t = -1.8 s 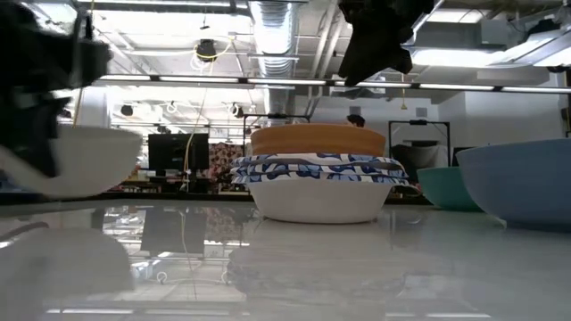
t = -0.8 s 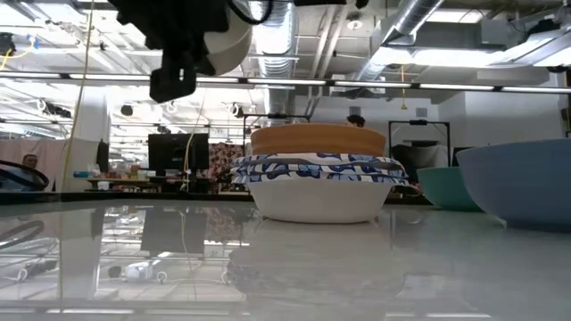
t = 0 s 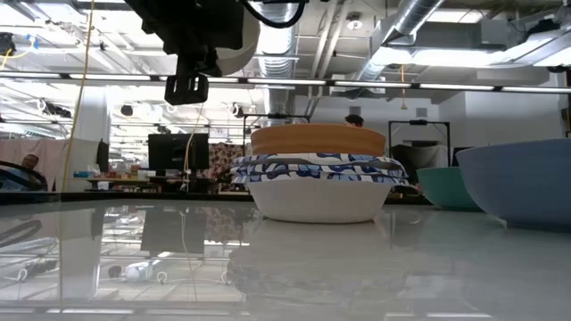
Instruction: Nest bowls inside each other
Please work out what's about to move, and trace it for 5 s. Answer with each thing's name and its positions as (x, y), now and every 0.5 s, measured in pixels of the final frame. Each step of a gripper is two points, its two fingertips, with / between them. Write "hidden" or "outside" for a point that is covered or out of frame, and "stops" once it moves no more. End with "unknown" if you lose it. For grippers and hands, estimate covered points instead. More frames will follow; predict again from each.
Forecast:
cream white bowl: (220, 36) (231, 34) (239, 41) (244, 47) (246, 50) (261, 71) (314, 69) (320, 77) (326, 104) (321, 138) (319, 150)
robot's left gripper: (223, 72)/(223, 72) (228, 69)/(228, 69) (232, 71)/(232, 71) (237, 82)/(235, 86) (239, 73)/(227, 95) (245, 44)/(232, 68) outside outside outside outside outside
robot's right gripper: outside/(268, 1) (256, 6)/(266, 8) (262, 24)/(268, 25) (267, 40)/(268, 40) (267, 40)/(267, 40) (282, 59)/(283, 59) (317, 84)/(317, 84) (324, 107)/(324, 108) (328, 126)/(329, 126) (325, 124)/(329, 131) (325, 120)/(329, 129)

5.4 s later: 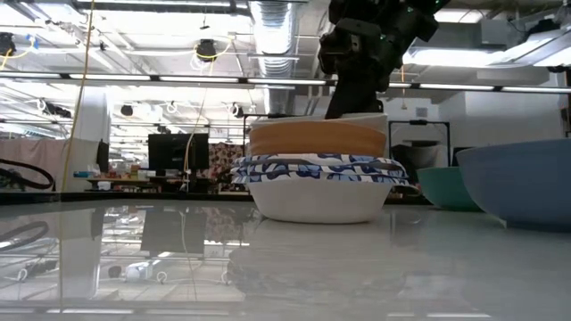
red bowl: hidden hidden hidden hidden hidden hidden hidden (328, 103) (336, 39) (327, 101) (321, 111)
robot's right gripper: (326, 116)/(329, 125) (323, 95)/(325, 105) (322, 129)/(324, 135) (319, 113)/(320, 117) (332, 165)/(331, 164) (320, 161)/(317, 156) (338, 192)/(336, 188) (328, 110)/(328, 110) (360, 50)/(359, 50) (364, 114)/(363, 114) (364, 88)/(348, 92)

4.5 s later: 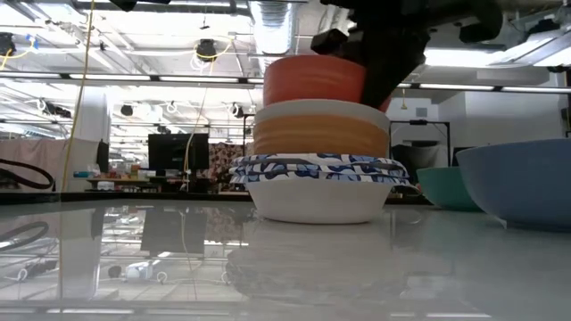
red bowl: (327, 101) (321, 111) (317, 121) (317, 126) stops
teal green bowl: (459, 188) (459, 188) (459, 188) (459, 188) (459, 188) (459, 188) (459, 188) (455, 184) (424, 149) (357, 76) (332, 58)
robot's left gripper: outside outside outside (168, 4)/outside (168, 3)/outside (164, 2)/outside (161, 8)/outside (161, 11)/outside (166, 11)/outside outside (135, 17)/outside
robot's right gripper: (364, 114)/(363, 114) (364, 88)/(348, 92) (364, 35)/(348, 48) (379, 88)/(373, 91) (392, 79)/(390, 79) (447, 122)/(451, 117) (433, 158)/(443, 154) (440, 179)/(445, 175) (413, 143)/(413, 143) (359, 38)/(359, 38) (365, 35)/(364, 35)

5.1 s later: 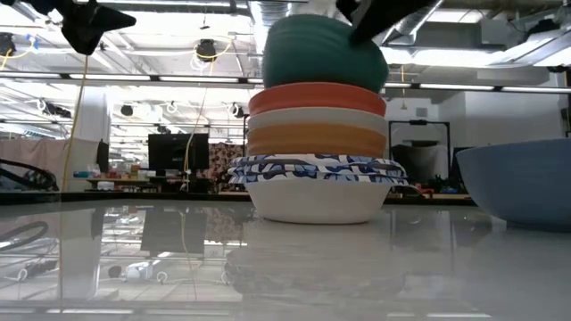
teal green bowl: (325, 64) (313, 88) (317, 110) (320, 117) stops
blue bowl: (546, 184) (546, 184) (546, 184) (546, 184) (546, 184) (546, 184) (501, 184) (460, 124) (395, 69) (349, 51) (339, 51)
robot's left gripper: (135, 18)/outside (135, 20)/outside (134, 23)/outside (127, 20)/outside (127, 21)/outside (126, 26)/outside (124, 32)/outside stops
robot's right gripper: (355, 34)/(354, 34) (349, 60)/(349, 60) (339, 25)/(326, 38) (485, 53)/(467, 67) (548, 94)/(529, 107) (524, 151)/(511, 152) (512, 152)/(511, 152) (491, 101)/(491, 101) (406, 29)/(406, 29) (361, 8)/(361, 8) (359, 7)/(359, 7)

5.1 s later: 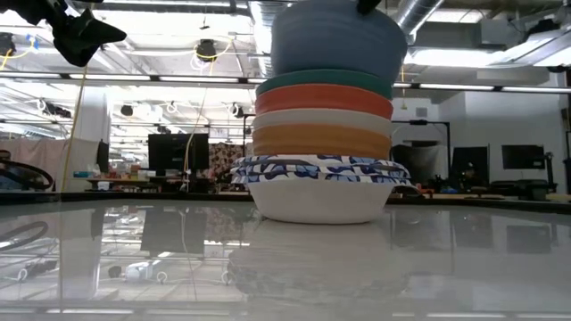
blue bowl: (338, 51) (320, 78) (320, 99) stops
robot's left gripper: (125, 33)/outside (124, 37)/(103, 4) (123, 39)/(102, 7) (123, 39)/(102, 7) (124, 38)/(102, 8) (123, 38)/(101, 8) (117, 45)/(92, 14) stops
robot's right gripper: (364, 9)/(362, 11) (383, 1)/(372, 17) outside outside outside outside outside outside outside outside outside

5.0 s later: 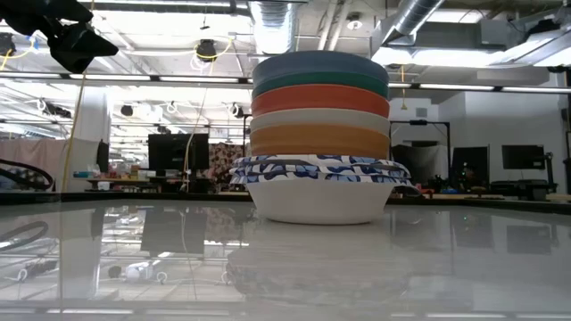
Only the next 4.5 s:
pink bowl: hidden hidden hidden hidden (410, 48) (349, 23) (336, 27) (335, 30) (334, 33) (327, 48)
robot's left gripper: (116, 47)/(92, 17) (116, 47)/(92, 17) (116, 48)/(92, 17) (116, 48)/(92, 17) (119, 53)/(98, 25) (119, 53)/(99, 25) stops
robot's right gripper: outside outside outside outside (400, 19)/(400, 19) outside outside outside outside outside

